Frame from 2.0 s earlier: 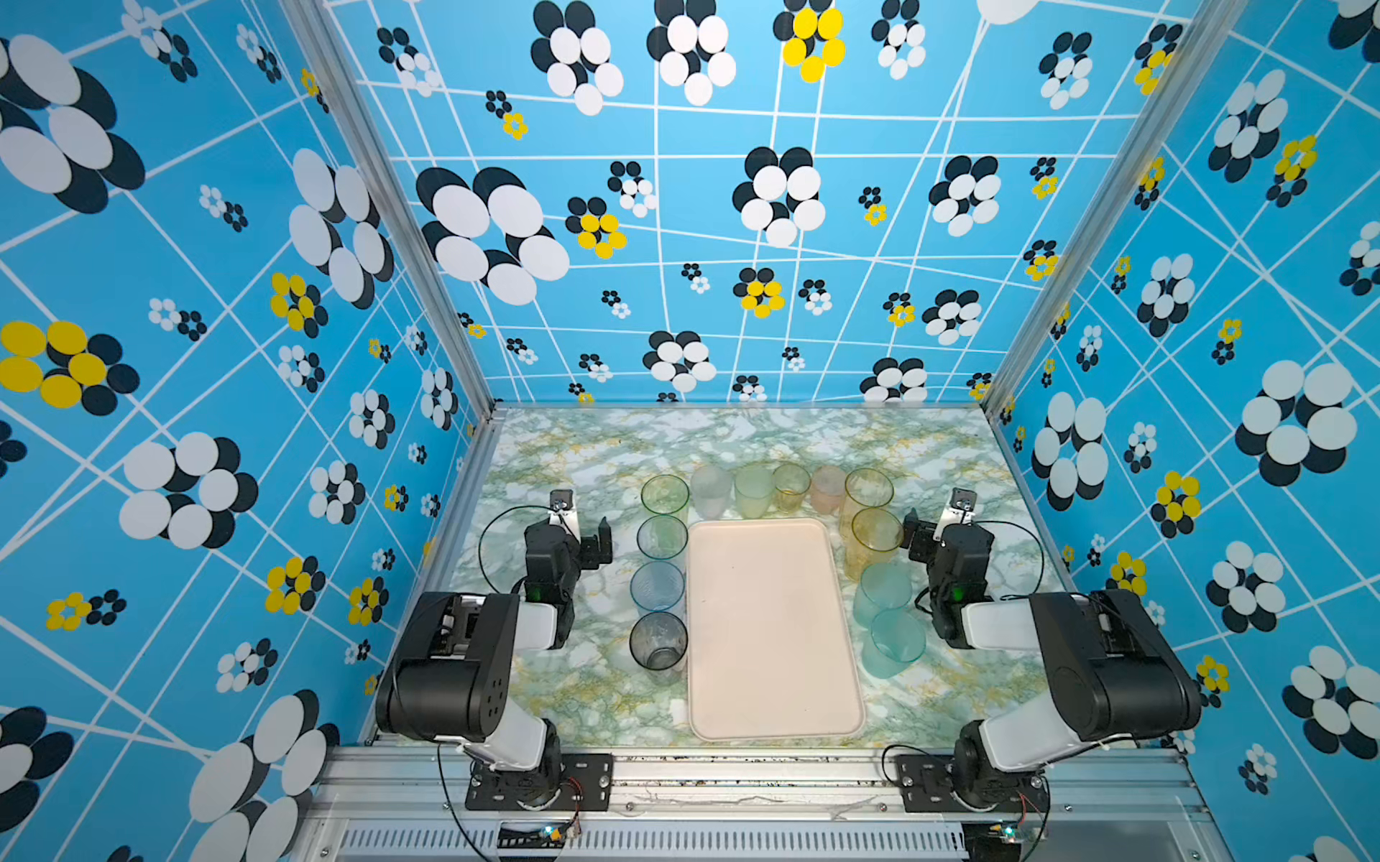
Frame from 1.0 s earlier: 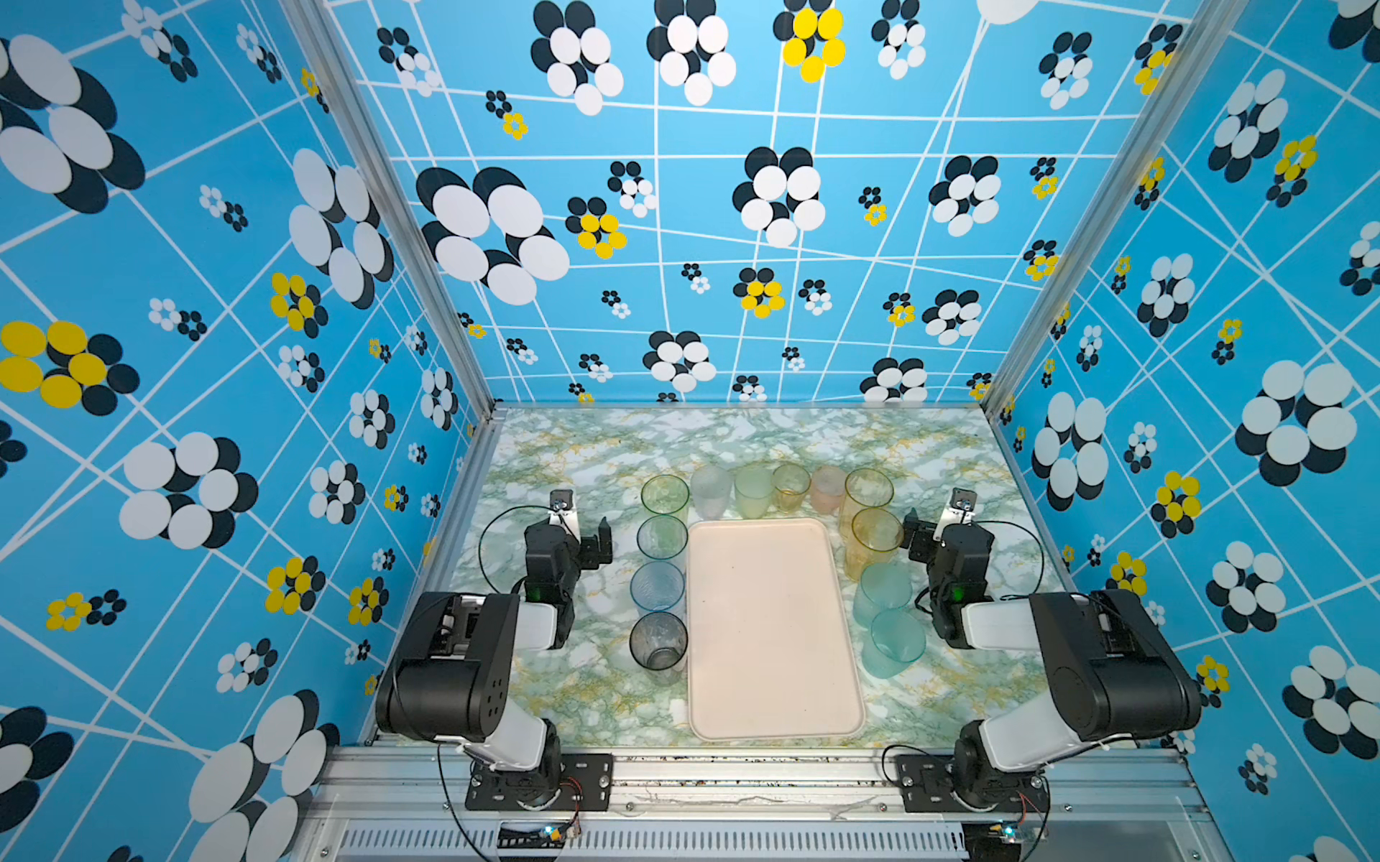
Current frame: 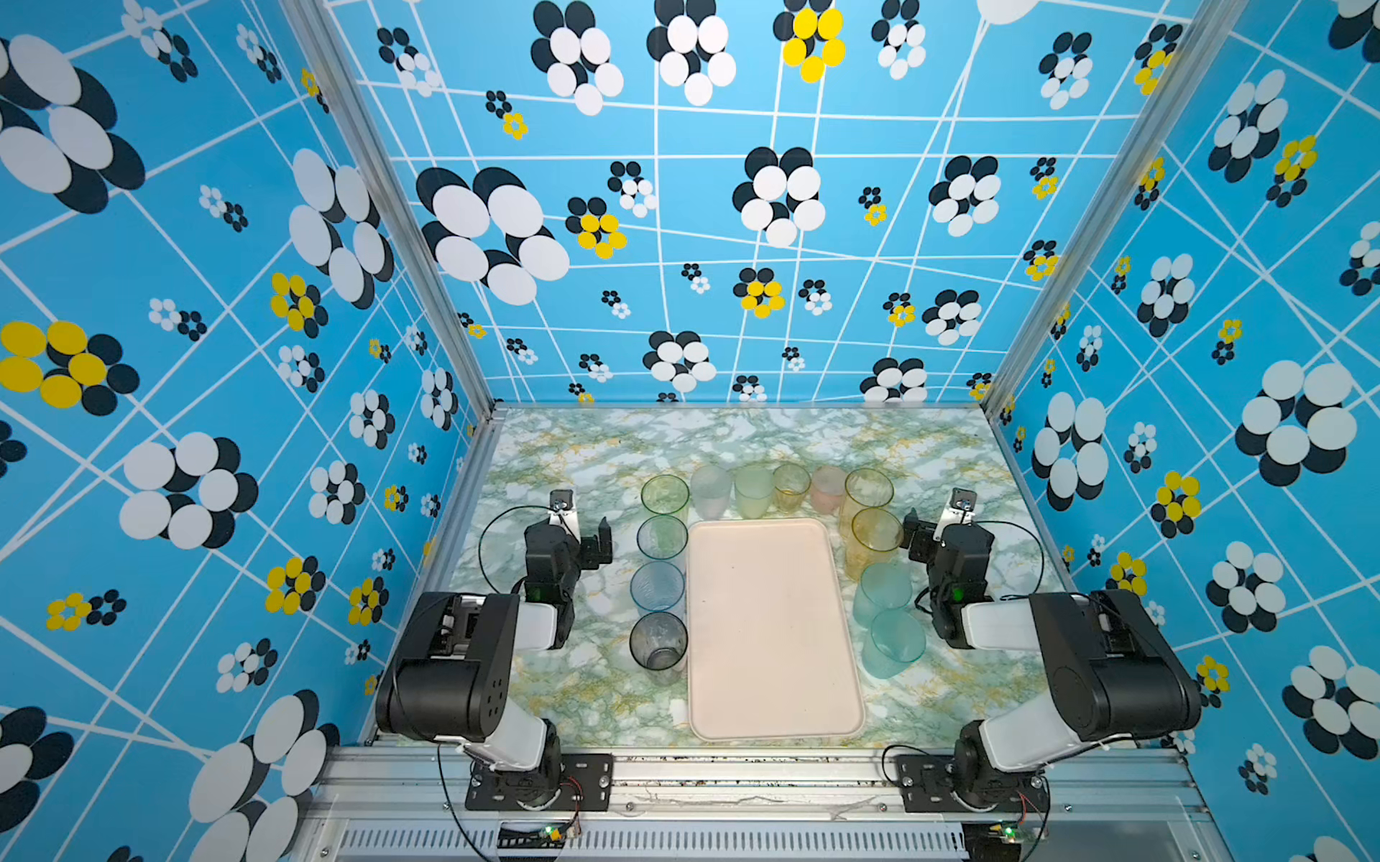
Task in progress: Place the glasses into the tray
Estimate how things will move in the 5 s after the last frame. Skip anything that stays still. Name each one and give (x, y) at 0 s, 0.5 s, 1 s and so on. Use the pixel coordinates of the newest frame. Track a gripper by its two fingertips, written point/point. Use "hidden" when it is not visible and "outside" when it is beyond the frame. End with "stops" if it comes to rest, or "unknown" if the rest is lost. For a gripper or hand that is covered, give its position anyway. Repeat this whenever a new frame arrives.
robot's left gripper: (554, 520)/(604, 521) (554, 520)/(604, 521) (554, 520)/(604, 521) (554, 520)/(604, 521) (554, 520)/(604, 521) (554, 520)/(604, 521) (554, 520)/(604, 521) (562, 522)/(598, 522) (540, 502)/(575, 498) (527, 494)/(564, 488) (543, 489)/(580, 485)
robot's right gripper: (914, 511)/(967, 523) (914, 511)/(967, 523) (914, 511)/(967, 523) (914, 511)/(967, 523) (914, 511)/(967, 523) (914, 511)/(967, 523) (914, 511)/(967, 523) (921, 512)/(964, 523) (925, 516)/(964, 525) (927, 518)/(964, 528) (952, 469)/(994, 481)

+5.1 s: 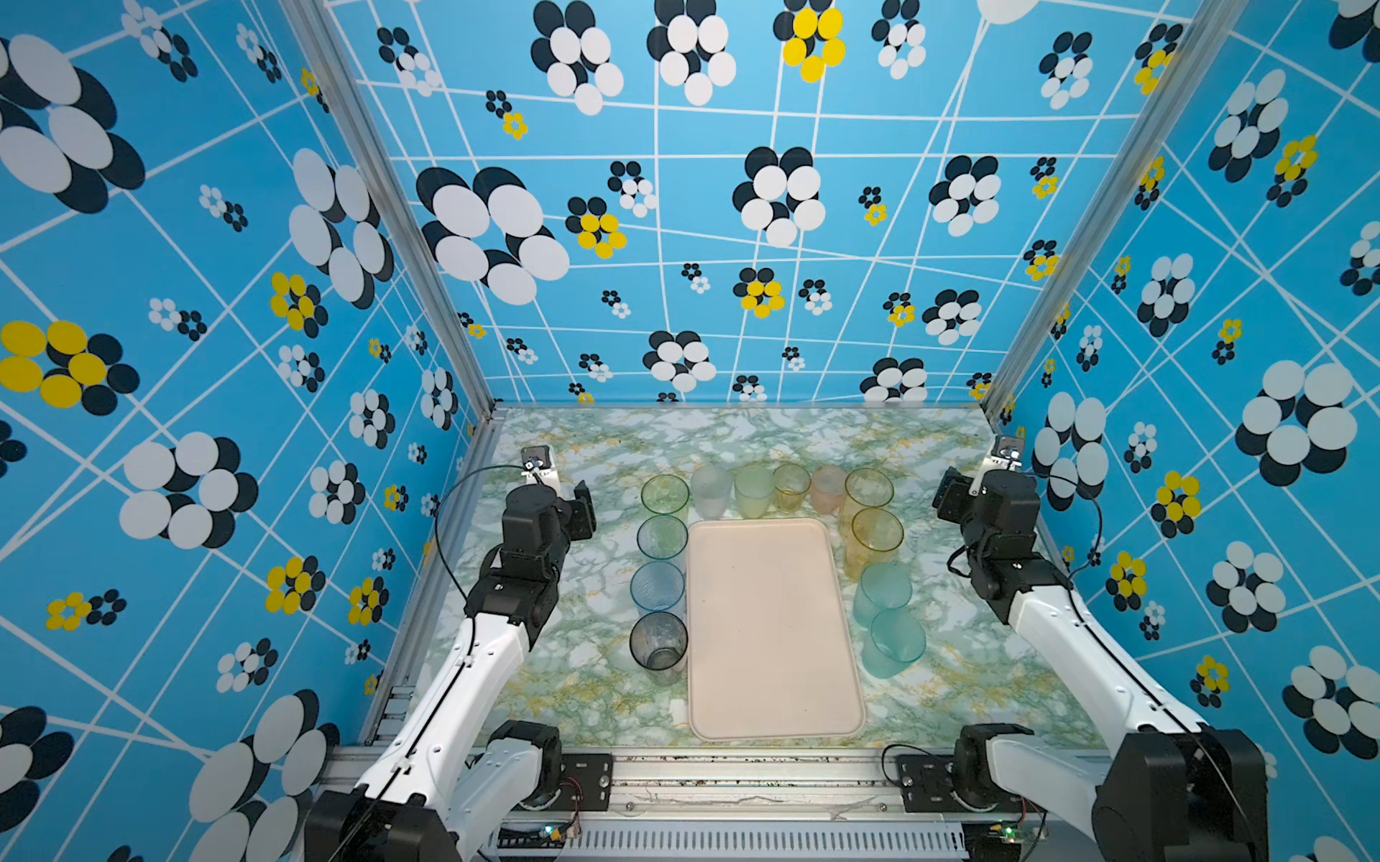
tall amber glass: (865, 504) (865, 504) (865, 504) (865, 504) (865, 504) (865, 504) (865, 504) (868, 504) (882, 478) (823, 483) (744, 500)
robot's left gripper: (545, 488)/(582, 484) (564, 467)/(599, 466) (572, 472)/(606, 472) stops
robot's right gripper: (950, 470)/(993, 482) (921, 472)/(944, 478) (903, 484)/(921, 489) (897, 480)/(911, 485) (890, 484)/(904, 487) (886, 489)/(895, 492) (888, 492)/(893, 493) (893, 492)/(894, 492) (915, 473)/(916, 473) (874, 423)/(875, 423) (762, 480)/(763, 480)

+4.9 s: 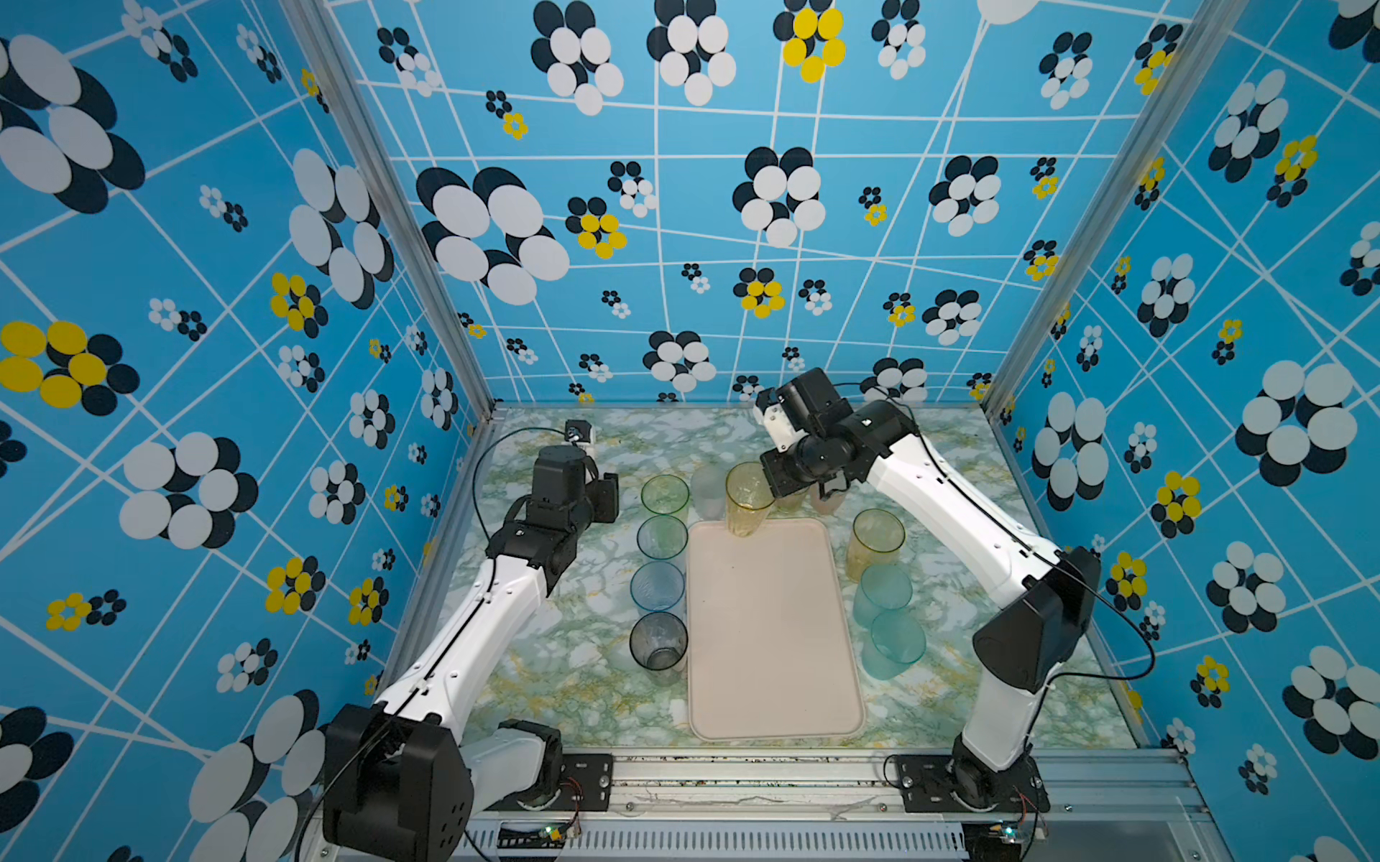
tall amber glass: (748, 498) (716, 513) stops
robot's right gripper: (771, 476)/(772, 475) (736, 489)/(737, 489) (733, 493)/(734, 492) (731, 496)/(732, 495) (729, 495)/(732, 494) (725, 496)/(735, 491) (730, 486)/(742, 481) (852, 482)/(867, 481) (902, 515)/(913, 516) (897, 524)/(906, 525) (898, 526)/(907, 527)

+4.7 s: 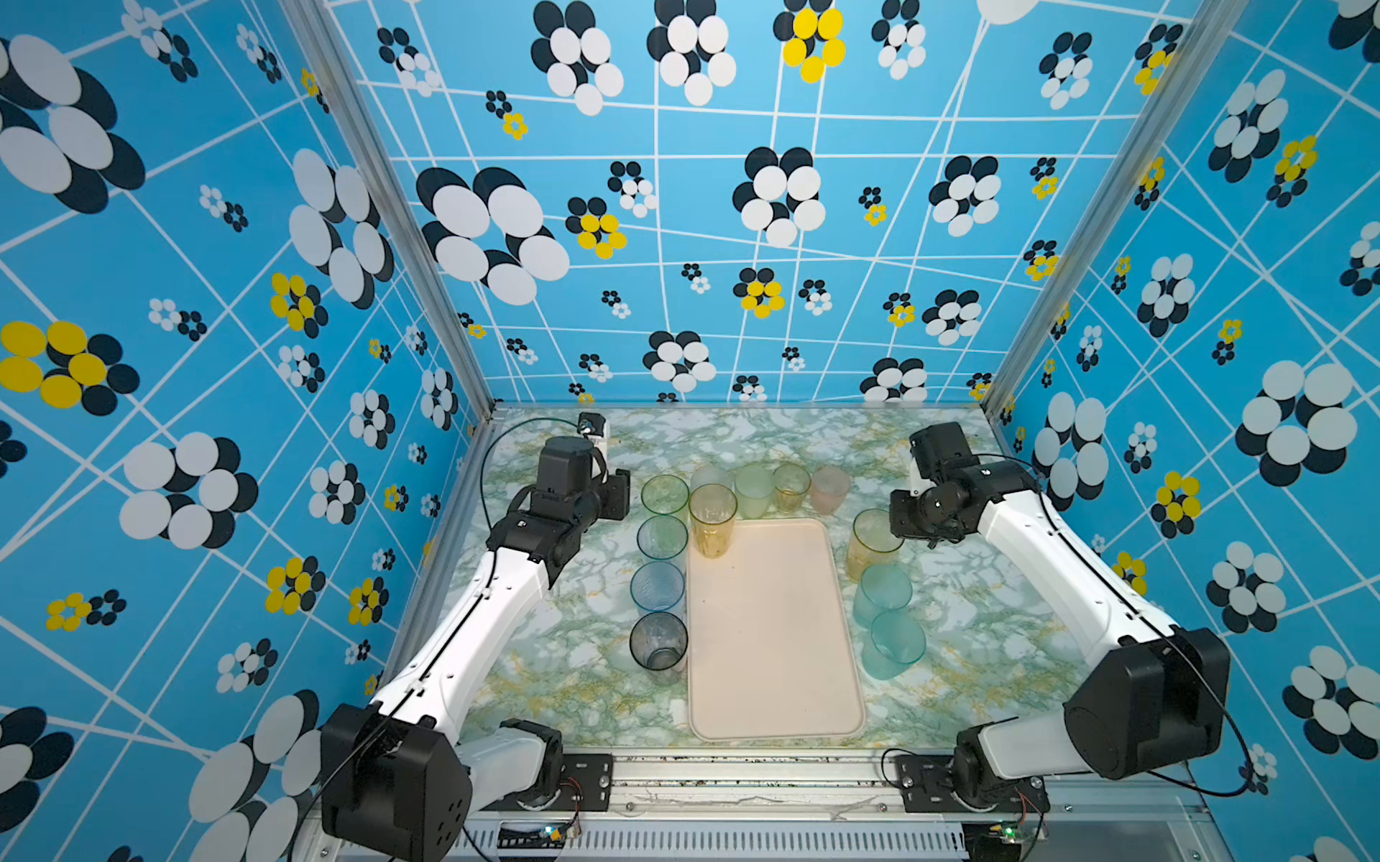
tall amber glass: (873, 545) (873, 545) (872, 545) (871, 541) (863, 515) (829, 500) (785, 509) (768, 516) stops
robot's right gripper: (900, 525)/(909, 526) (899, 530)/(908, 531) (897, 534)/(902, 534) (899, 534)/(900, 534) (901, 500)/(903, 500) (850, 482)/(851, 482) (804, 492)/(805, 491) (790, 498)/(791, 498) stops

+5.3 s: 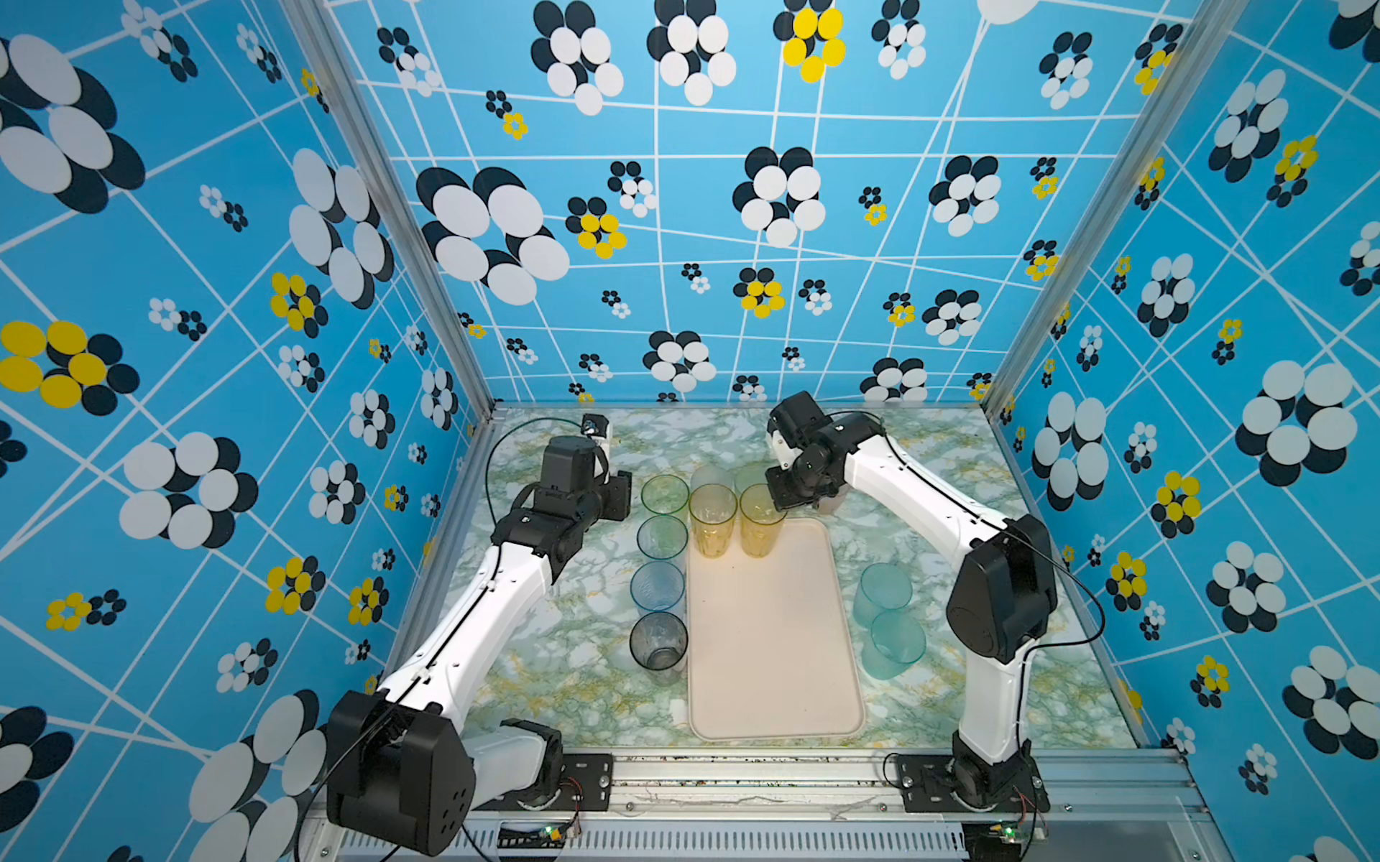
tall green glass: (666, 506) (666, 506) (666, 506) (666, 506) (666, 506) (666, 506) (666, 506) (664, 505) (662, 504) (660, 500) (646, 470)
robot's left gripper: (596, 475)/(628, 479) (596, 476)/(628, 480) (596, 479)/(627, 483) (608, 472)/(636, 476) (627, 487)/(648, 489) (634, 494)/(647, 496) (637, 493)/(647, 494) (642, 491)/(644, 491) (637, 488)/(638, 489) (635, 483)/(635, 483) (613, 456)/(613, 456)
robot's right gripper: (782, 499)/(783, 499) (780, 500)/(785, 498) (774, 497)/(787, 494) (823, 474)/(842, 472) (823, 488)/(842, 486) (822, 488)/(842, 487) stops

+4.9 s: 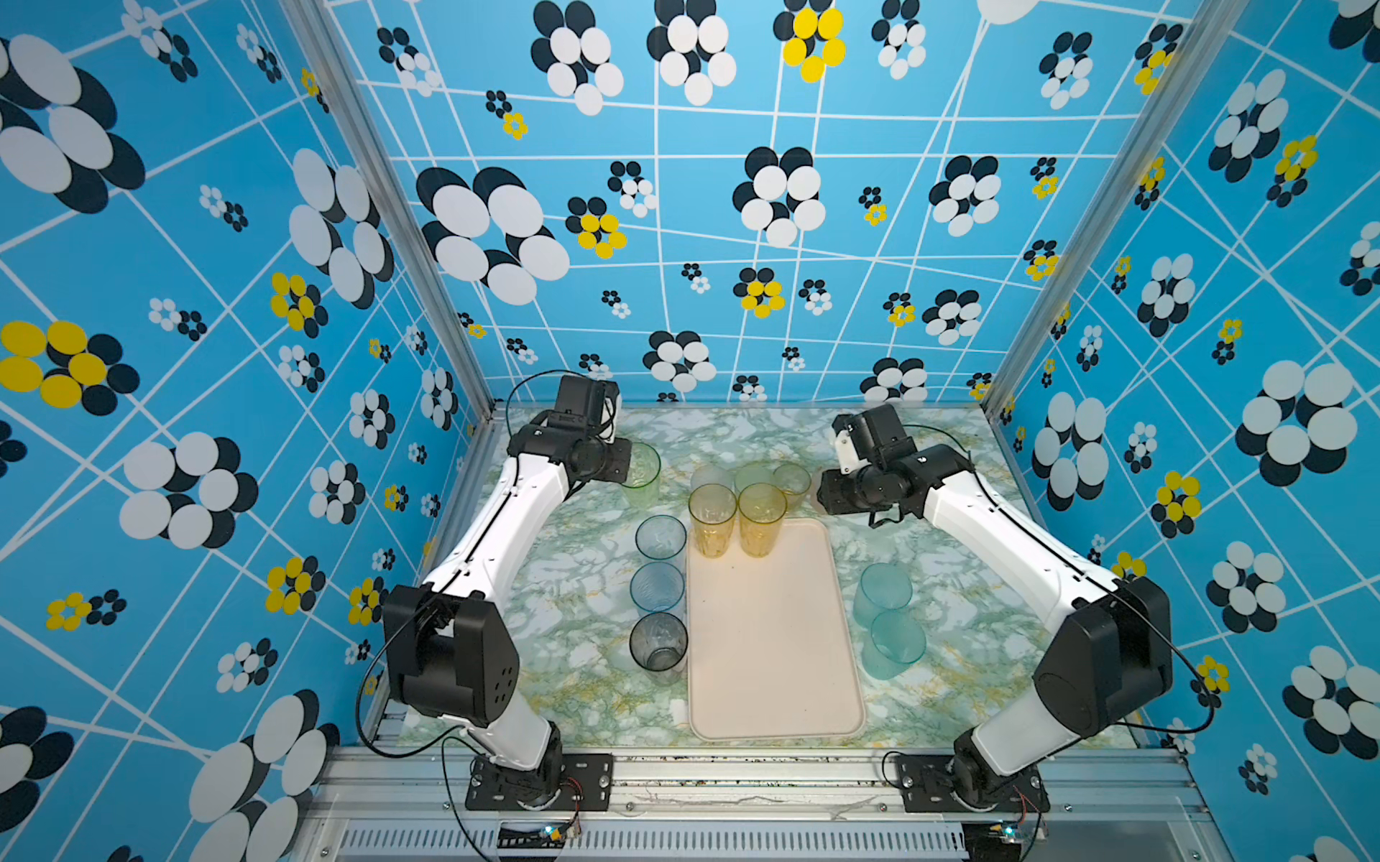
tall green glass: (640, 476) (681, 429) (772, 437) (814, 465) (818, 490) (821, 513) (817, 519) stops
robot's left gripper: (614, 460)/(614, 460) (636, 393)/(636, 393) (764, 399)/(764, 399) (799, 451)/(799, 452) (814, 484)/(814, 484) (812, 484)/(813, 484) (809, 489)/(809, 489) (806, 494)/(806, 494) (805, 493)/(805, 493) (804, 485)/(809, 491) (807, 477)/(812, 483)
robot's right gripper: (819, 497)/(837, 496) (859, 487)/(878, 488) (877, 481)/(897, 484) (885, 483)/(905, 486) (880, 489)/(899, 492) (873, 494)/(892, 497) stops

